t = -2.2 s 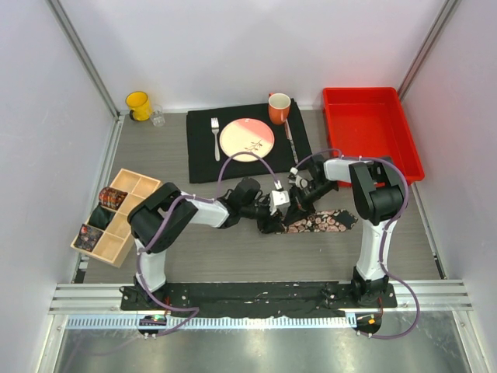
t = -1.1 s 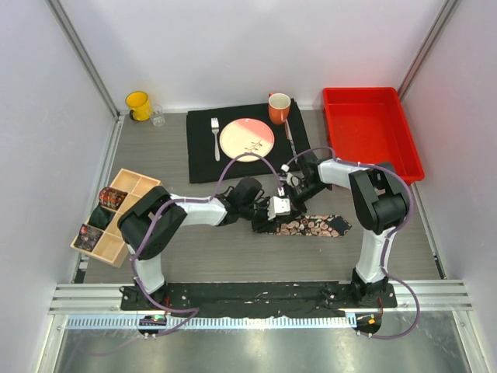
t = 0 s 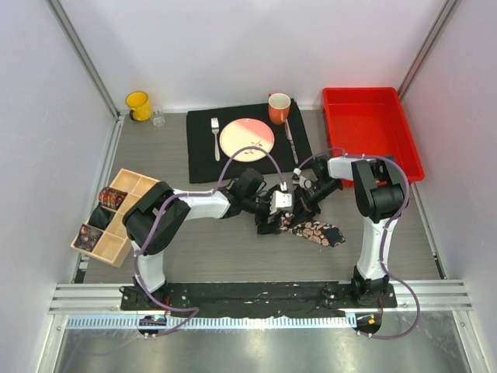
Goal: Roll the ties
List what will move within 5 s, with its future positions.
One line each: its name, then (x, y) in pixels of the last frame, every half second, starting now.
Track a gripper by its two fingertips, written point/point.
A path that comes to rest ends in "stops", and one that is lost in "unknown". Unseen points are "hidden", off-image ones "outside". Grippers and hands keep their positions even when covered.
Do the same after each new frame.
black floral tie: (311, 229) (309, 228) (305, 225) (304, 223) stops
robot's left gripper: (281, 210)/(281, 232) (291, 209)/(284, 233) (283, 222)/(281, 233) (279, 222)/(279, 233) (279, 222)/(279, 233) (279, 222)/(279, 233) (279, 222)/(280, 232) (279, 221)/(280, 232) (275, 219)/(277, 229) stops
robot's right gripper: (292, 225)/(293, 225) (293, 226)/(293, 226) (289, 226)/(289, 226) (291, 221)/(292, 221) (301, 211)/(311, 212) (304, 213)/(308, 213) (306, 217)/(312, 217) (308, 216)/(308, 216) (311, 228)/(311, 228) (309, 222)/(315, 223) (290, 204)/(299, 208)

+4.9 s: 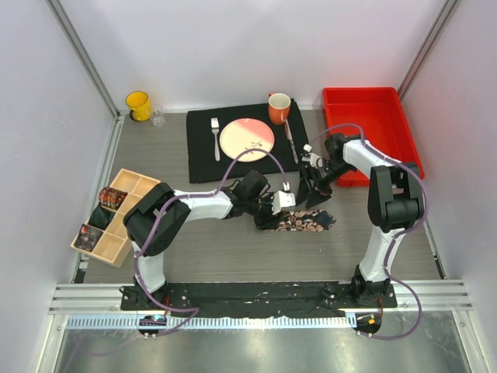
robot's left gripper: (276, 217)/(277, 227) (276, 217)/(277, 227) (276, 216)/(278, 228) (274, 212)/(278, 232) (286, 213)/(289, 228) (283, 216)/(284, 225) (281, 216)/(282, 225) (279, 212)/(282, 230) (292, 208)/(294, 229) (289, 217)/(290, 227) (286, 218)/(287, 228)
robot's right gripper: (296, 204)/(306, 207) (281, 213)/(288, 217) (284, 217)/(284, 217) (293, 220)/(293, 220) (292, 221)/(293, 221) (293, 215)/(298, 216) (286, 215)/(290, 216) (301, 223)/(301, 223) (303, 224)/(303, 224) (302, 218)/(308, 220) (291, 210)/(298, 214)

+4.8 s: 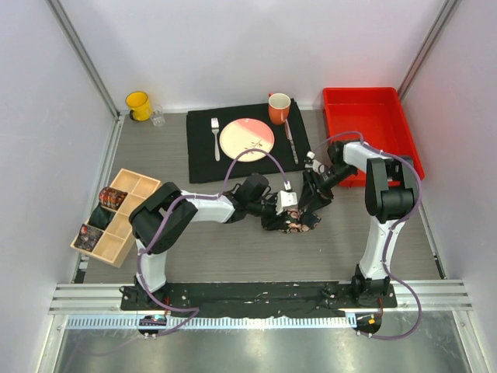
red plastic bin: (372, 135) (372, 135) (372, 135) (372, 135) (372, 135) (372, 135) (379, 137) stops
robot's left gripper: (286, 218)/(287, 228) (286, 217)/(287, 228) (291, 214)/(294, 230) (292, 220)/(293, 227) (288, 215)/(290, 222) (286, 213)/(287, 220) (285, 213)/(286, 221) (285, 213)/(285, 221) (285, 213)/(285, 221) (284, 213)/(285, 221) (270, 207)/(275, 231)
robot's right gripper: (298, 208)/(306, 212) (295, 217)/(296, 217) (301, 220)/(301, 220) (304, 213)/(306, 214) (305, 217)/(307, 217) (305, 218)/(307, 218) (311, 206)/(325, 216) (294, 210)/(307, 221) (289, 210)/(299, 217) (294, 214)/(294, 214) (293, 214)/(294, 215)

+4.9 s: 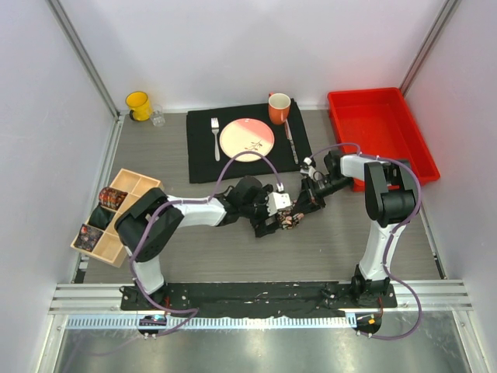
black floral tie: (289, 218) (289, 219) (289, 219) (289, 219) (290, 219) (290, 219) (291, 219) (292, 220) (292, 220) (291, 220) (288, 206)
robot's left gripper: (271, 207)/(276, 231) (279, 208)/(283, 232) (286, 214)/(288, 226) (287, 216)/(288, 225) (286, 212)/(289, 227) (285, 208)/(291, 230) (289, 209)/(295, 231) (294, 214)/(298, 230) (294, 214)/(296, 230) (289, 213)/(290, 232) (257, 172)/(272, 193)

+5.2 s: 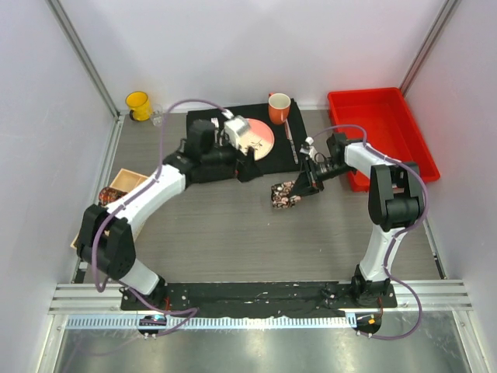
black floral tie: (285, 195) (269, 167) (261, 167) (259, 167) (253, 173) (222, 183) (171, 197) (140, 204) (131, 204) stops
robot's left gripper: (247, 159)/(263, 173) (248, 180)/(258, 172) (258, 173)/(263, 164) (260, 172)/(262, 166) (258, 174)/(261, 169) (225, 181)/(233, 181) (159, 198)/(169, 200) (133, 205)/(143, 207) (127, 201)/(137, 202) (129, 210)/(139, 211) (129, 208)/(141, 211)
robot's right gripper: (290, 196)/(291, 197) (273, 170)/(274, 171) (266, 169)/(267, 170) (264, 169)/(265, 171) (264, 172)/(265, 174) (264, 173)/(272, 181) (269, 185)/(279, 188) (271, 185)/(283, 186) (272, 186)/(285, 186) stops

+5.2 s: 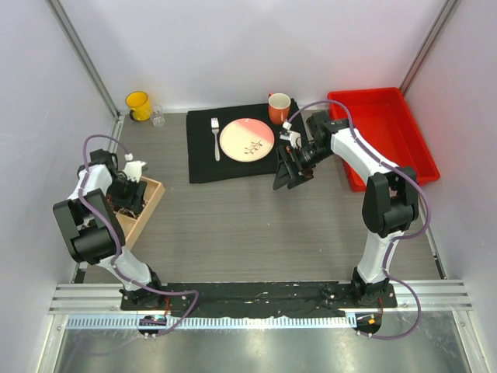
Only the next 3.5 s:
robot's left gripper: (130, 209)/(141, 213) (131, 210)/(143, 214) (131, 204)/(146, 209) (130, 201)/(147, 206) (130, 200)/(147, 205) (131, 198)/(143, 202) (131, 200)/(146, 204) (123, 159)/(149, 165)
robot's right gripper: (274, 188)/(287, 187) (275, 188)/(288, 188) (277, 189)/(290, 188) (278, 190)/(291, 189) (278, 190)/(291, 189) (280, 190)/(293, 190) (283, 190)/(296, 190) (287, 180)/(300, 179)

